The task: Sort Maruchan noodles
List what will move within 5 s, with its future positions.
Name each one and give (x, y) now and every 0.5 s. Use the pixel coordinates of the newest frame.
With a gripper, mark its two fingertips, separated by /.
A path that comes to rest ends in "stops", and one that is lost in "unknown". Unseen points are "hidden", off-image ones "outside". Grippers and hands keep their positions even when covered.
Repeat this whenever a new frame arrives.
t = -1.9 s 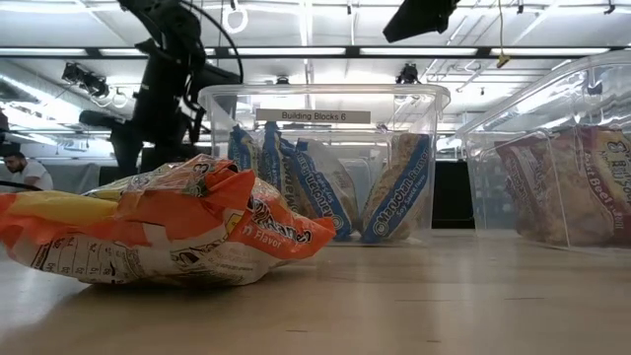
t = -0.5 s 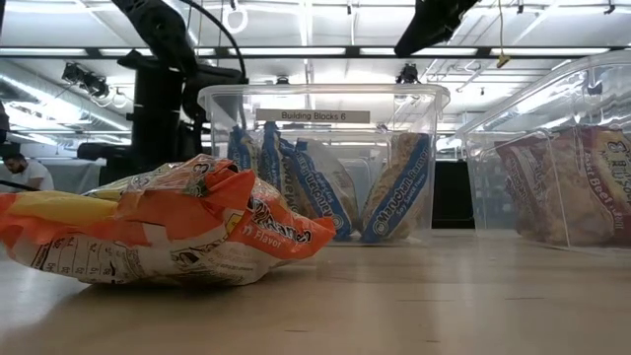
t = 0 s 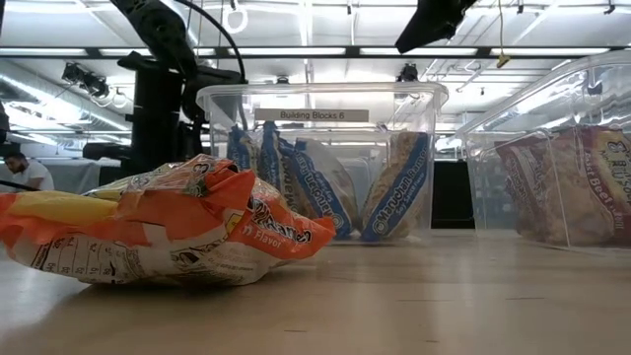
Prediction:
dark red ramen packet: hidden hidden hidden hidden hidden (124, 143) (149, 45) (189, 1) (223, 3) (258, 5) (352, 13)
robot's left gripper: (144, 221)/(145, 222) (143, 161)/(143, 161) (137, 202)/(155, 204) (122, 219)/(144, 226) (117, 221)/(118, 222) (139, 118)/(139, 118) outside outside outside outside outside
robot's right gripper: (397, 47)/(399, 51) (407, 27)/(410, 33) (412, 34)/(415, 40) (413, 34)/(415, 40) (413, 35)/(416, 41) outside outside outside outside outside outside

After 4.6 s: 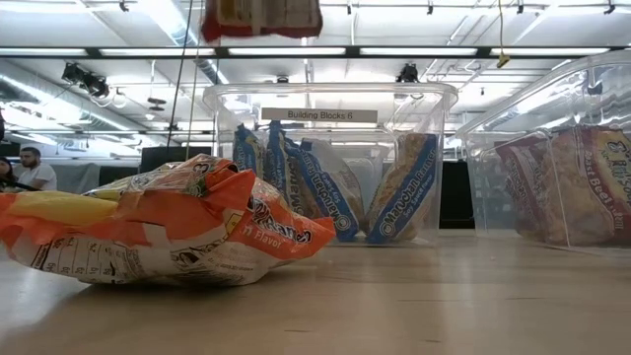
dark red ramen packet: (262, 5) (365, 14) (469, 23) (572, 32) (592, 127) (616, 169) (624, 175) (620, 180) (616, 183) stops
orange ramen packet: (158, 223) (158, 223) (158, 223) (158, 223) (158, 223) (158, 223) (158, 223) (158, 223) (161, 222) (168, 221) (223, 48)
robot's left gripper: outside outside outside outside outside outside outside (71, 34)/outside (62, 171)/outside (74, 252)/(36, 272) outside
robot's right gripper: outside outside outside outside (564, 75)/(563, 79) (609, 98)/(599, 119) outside/(542, 2) outside outside outside outside

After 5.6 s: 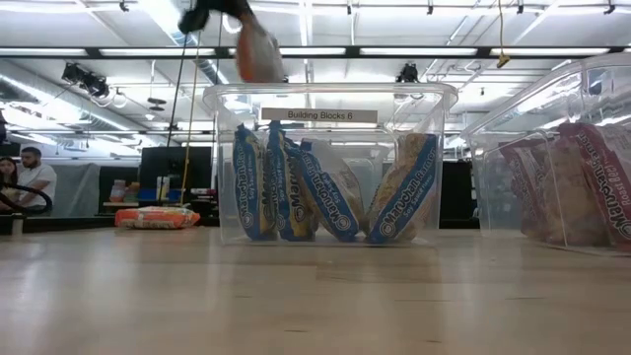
robot's left gripper: (254, 22)/(255, 22) (294, 113)/(294, 112) (286, 168)/(287, 168) (280, 174)/(281, 173) (275, 175)/(287, 171) (281, 171)/(282, 170) (252, 124)/(255, 123) (163, 151)/(174, 154) (116, 206)/(130, 214) (109, 218)/(124, 228) (132, 223)/(133, 223)
robot's right gripper: outside outside outside outside/(382, 4) outside/(383, 11) (378, 0)/(385, 16) (400, 35)/(406, 49) (411, 31)/(417, 49) (413, 27)/(417, 46) (413, 25)/(417, 45) (402, 25)/(405, 41)

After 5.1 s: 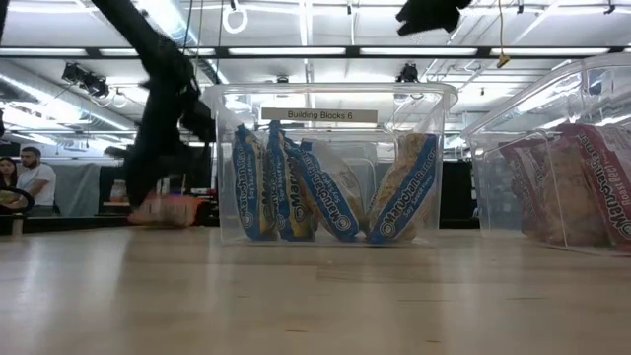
salmon-orange ramen packet: (166, 211) (203, 102) (222, 93) (263, 93) (267, 89) (268, 89) (280, 85) (330, 99) (359, 125) (361, 151) (362, 172)
robot's left gripper: (133, 208)/(133, 209) (178, 79)/(178, 79) (223, 65)/(223, 65) (255, 64)/(256, 64) (278, 49)/(278, 48) (281, 47)/(282, 45) (272, 25)/(276, 1) (248, 7)/outside (285, 84)/(290, 77) (303, 140)/(306, 136) (293, 162)/(293, 160)
robot's right gripper: (398, 20)/(399, 34) outside (286, 27)/(288, 19) (284, 52)/(281, 45) (296, 65)/(288, 55) (294, 61)/(293, 59) (303, 51)/(303, 51) (355, 90)/(356, 90) (359, 106)/(359, 106) (356, 134)/(356, 134) (358, 149)/(358, 149)

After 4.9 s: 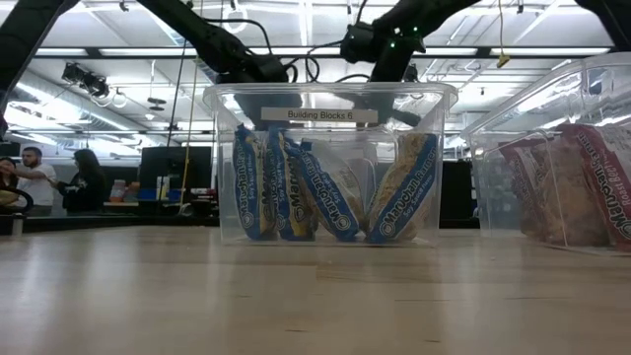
salmon-orange ramen packet: (362, 172) (363, 176) (362, 185) (362, 187) hidden hidden hidden hidden hidden hidden hidden
robot's left gripper: (299, 158)/(299, 156) (284, 168)/(284, 163) (296, 139)/(296, 131) (319, 164)/(327, 156) (306, 189)/(316, 183) (299, 194)/(309, 188) (282, 211)/(298, 207) (282, 221)/(295, 218) (288, 201)/(289, 201) (297, 136)/(298, 135) (323, 78)/(323, 78)
robot's right gripper: (357, 145)/(357, 145) (365, 154)/(370, 156) (343, 142)/(355, 147) (352, 106)/(364, 112) (362, 69)/(374, 77) (360, 68)/(372, 76) (360, 68)/(371, 76) (360, 68)/(371, 76) (360, 65)/(371, 73) (373, 37)/(382, 46) (369, 26)/(379, 37)

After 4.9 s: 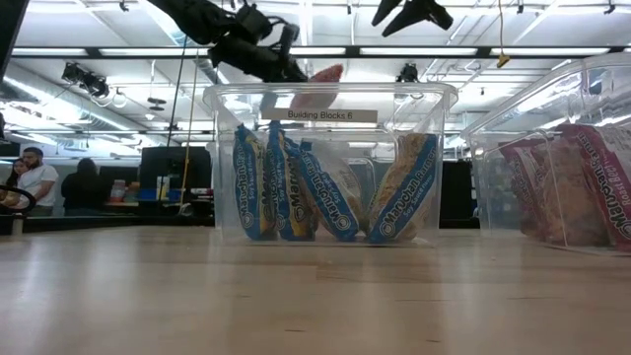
salmon-orange ramen packet: (317, 91) (330, 74) (343, 58) (346, 57) (337, 87) (328, 117) (329, 144) (358, 160) (362, 170) (366, 179) (369, 185)
robot's left gripper: (317, 88)/(317, 87) (341, 50)/(341, 49) (344, 47)/(344, 45) (340, 49)/(340, 43) (281, 95)/(286, 87) (217, 136)/(223, 134) (218, 164)/(226, 160) (263, 148)/(272, 142) (267, 145)/(274, 138) (302, 128)/(308, 118) (299, 132)/(304, 122)
robot's right gripper: (374, 25)/(384, 35) (354, 29)/(370, 45) (351, 45)/(361, 54) (355, 51)/(356, 52) (314, 79)/(315, 80) (309, 123)/(310, 123) (324, 139)/(325, 140) (357, 141)/(358, 142) (359, 146)/(360, 146) (361, 163)/(362, 163) (362, 167)/(368, 169)

